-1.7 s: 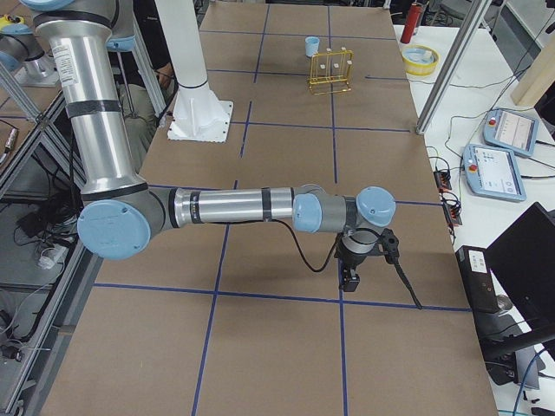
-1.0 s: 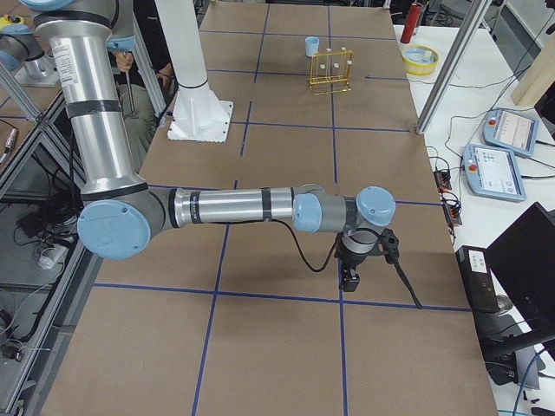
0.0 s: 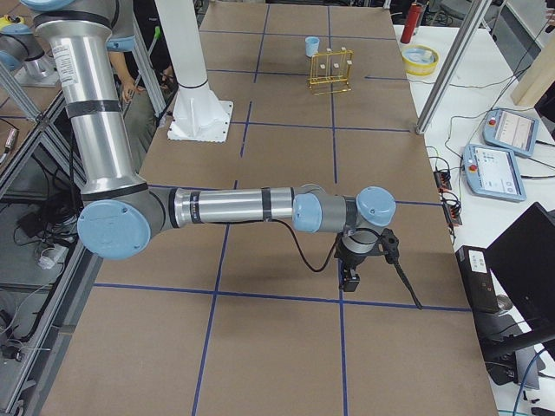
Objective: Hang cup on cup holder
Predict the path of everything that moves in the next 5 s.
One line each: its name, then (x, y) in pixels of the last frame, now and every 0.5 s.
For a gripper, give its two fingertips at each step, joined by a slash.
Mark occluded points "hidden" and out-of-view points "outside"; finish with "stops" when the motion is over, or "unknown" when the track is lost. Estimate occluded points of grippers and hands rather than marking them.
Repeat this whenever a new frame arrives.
robot's left gripper: outside outside outside outside outside outside (330, 3)/(329, 9) (319, 13)/(319, 19) (311, 20)/(312, 27) (306, 29)/(306, 38) (305, 38)/(305, 47)

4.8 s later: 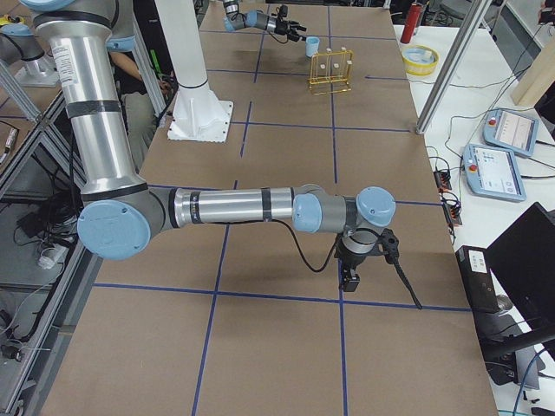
light blue cup: (312, 46) (312, 46) (312, 46) (312, 46) (313, 46) (314, 45) (314, 45) (315, 42) (317, 38) (318, 32) (318, 26)
robot's left gripper: (305, 34)/(305, 43) (305, 42)/(305, 50) (307, 44)/(307, 51) (311, 40)/(312, 49) (312, 43)/(314, 52) (313, 45)/(315, 53) (315, 46)/(317, 54) (316, 48)/(318, 55) (320, 45)/(321, 52) (322, 34)/(321, 43) (322, 25)/(320, 37)

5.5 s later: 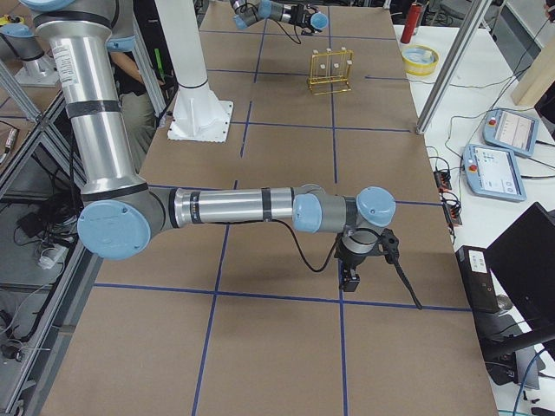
light blue cup: (318, 21) (319, 15) (321, 10) (318, 13) (316, 20) (315, 29) (315, 35) (316, 38) (316, 42) (317, 46) (317, 51)
robot's left gripper: (324, 16)/(322, 30) (327, 7)/(324, 19) outside/(325, 10) (325, 6)/(323, 12) (321, 19)/(319, 22) (320, 27)/(318, 30) (321, 34)/(319, 36) (322, 37)/(320, 38) (323, 42)/(321, 44) (323, 46)/(321, 47) (323, 47)/(321, 48)

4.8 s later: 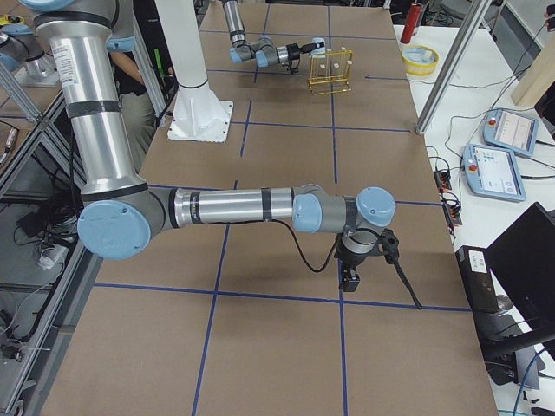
light blue cup: (317, 48) (316, 55) (315, 60) stops
robot's left gripper: (323, 47)/(321, 48) (323, 47)/(320, 49) (322, 43)/(319, 47) (317, 22)/(316, 31) (315, 11)/(314, 29) (313, 22)/(310, 40) (311, 35)/(304, 46) (313, 33)/(304, 41) (321, 16)/(310, 23) outside outside

